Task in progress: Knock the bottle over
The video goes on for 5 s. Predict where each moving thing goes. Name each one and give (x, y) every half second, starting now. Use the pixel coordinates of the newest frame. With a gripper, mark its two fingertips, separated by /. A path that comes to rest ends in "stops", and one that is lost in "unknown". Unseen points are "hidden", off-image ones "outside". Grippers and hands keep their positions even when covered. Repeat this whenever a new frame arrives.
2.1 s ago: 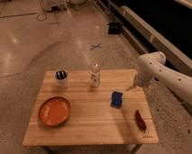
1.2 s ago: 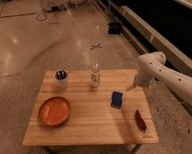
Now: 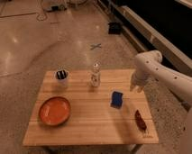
robot's right gripper: (138, 92)/(127, 91) (138, 90)/(126, 89) (137, 91)/(125, 90) (137, 90)/(126, 89) (134, 86)/(123, 86) (134, 87)/(123, 86) (130, 84)/(120, 84) (128, 83)/(117, 83) (124, 81)/(114, 82) stops

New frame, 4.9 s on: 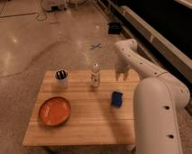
robot's right gripper: (123, 81)/(113, 82) (118, 81)/(108, 82) (119, 81)/(109, 83) (114, 81)/(104, 83) (111, 81)/(101, 83) (108, 81)/(98, 83) (101, 81)/(92, 83) (99, 82)/(89, 84) (95, 82)/(86, 85) stops

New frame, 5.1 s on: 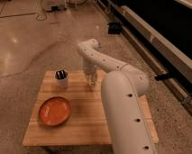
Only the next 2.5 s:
robot's right gripper: (95, 82)/(85, 85) (93, 82)/(83, 85) (93, 82)/(84, 85) (93, 82)/(83, 85) (94, 80)/(84, 83) (92, 74)/(91, 75)

